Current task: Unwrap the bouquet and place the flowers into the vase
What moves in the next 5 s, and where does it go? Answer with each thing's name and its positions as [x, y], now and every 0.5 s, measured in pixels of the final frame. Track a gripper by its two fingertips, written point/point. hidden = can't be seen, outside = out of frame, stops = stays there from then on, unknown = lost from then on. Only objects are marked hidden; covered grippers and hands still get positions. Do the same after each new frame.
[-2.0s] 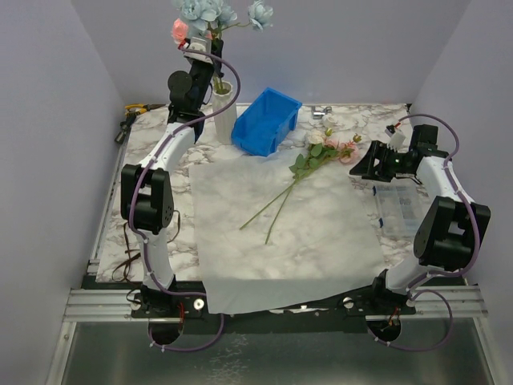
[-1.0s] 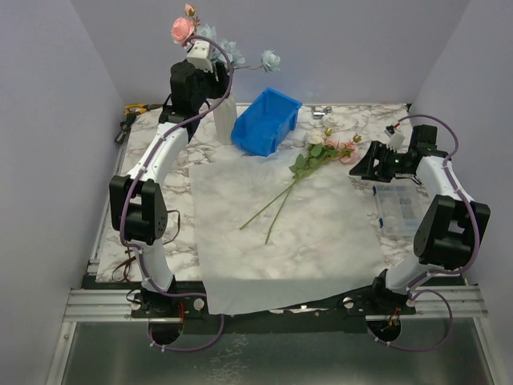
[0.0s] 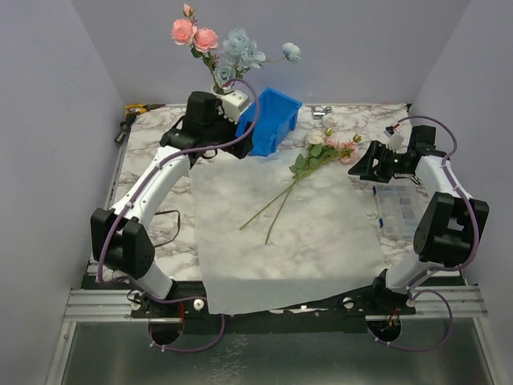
cream rose stem: [299, 174] [299, 174] [299, 174] [299, 174] [299, 171] [303, 153] [312, 99] [250, 45] [212, 26] [207, 28] [208, 34]
robot's left gripper: [231, 132]/[253, 147] [290, 152]/[302, 161] [300, 156]/[308, 161] [299, 164]/[303, 166] [301, 164]/[301, 165] [311, 142]/[311, 142] [316, 103]/[316, 103] [238, 33]/[239, 34] [203, 7]/[204, 7] [200, 8]/[201, 8] [206, 29]/[207, 29]

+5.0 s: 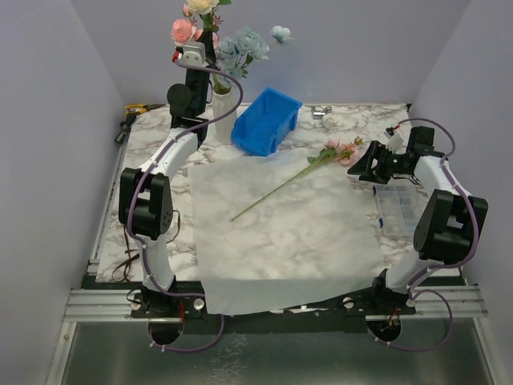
cream rose stem: [208, 34] [210, 41] [216, 49] [217, 54] stops
long pink rose stem: [305, 170] [305, 170] [305, 170] [305, 170] [305, 170] [305, 170] [305, 170] [305, 170] [305, 172] [310, 138] [319, 59]
robot's left gripper: [206, 29]/[207, 29] [210, 58]/[210, 58] [206, 86]/[219, 87] [204, 107]/[224, 115] [265, 151]/[281, 166] [280, 157]/[294, 170] [294, 158]/[305, 171] [303, 160]/[310, 168] [305, 165]/[314, 176] [315, 159]/[315, 159] [313, 66]/[313, 67]

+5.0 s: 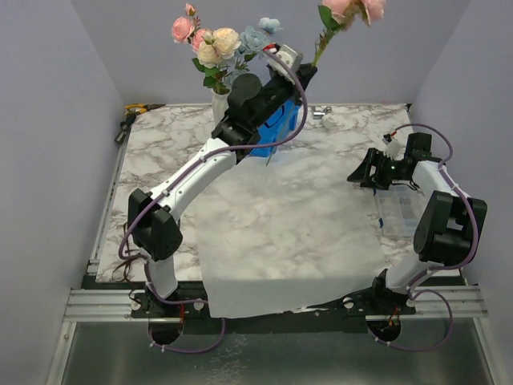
cream rose stem: [216, 57] [216, 57] [216, 57] [216, 57] [215, 56] [212, 56] [209, 54] [208, 51] [210, 49] [213, 47] [214, 47]
long pink rose stem: [319, 58] [245, 28] [218, 24] [217, 24] [219, 30] [218, 37] [217, 45] [219, 53] [219, 56] stops
robot's left gripper: [313, 68]/[314, 68] [246, 26]/[247, 26] [219, 19]/[219, 19] [217, 13]/[217, 13] [222, 20]/[222, 20] [218, 46]/[219, 46] [218, 70]/[219, 70] [218, 78]/[220, 78] [219, 81]/[231, 82] [211, 86]/[239, 90] [202, 99]/[231, 104]

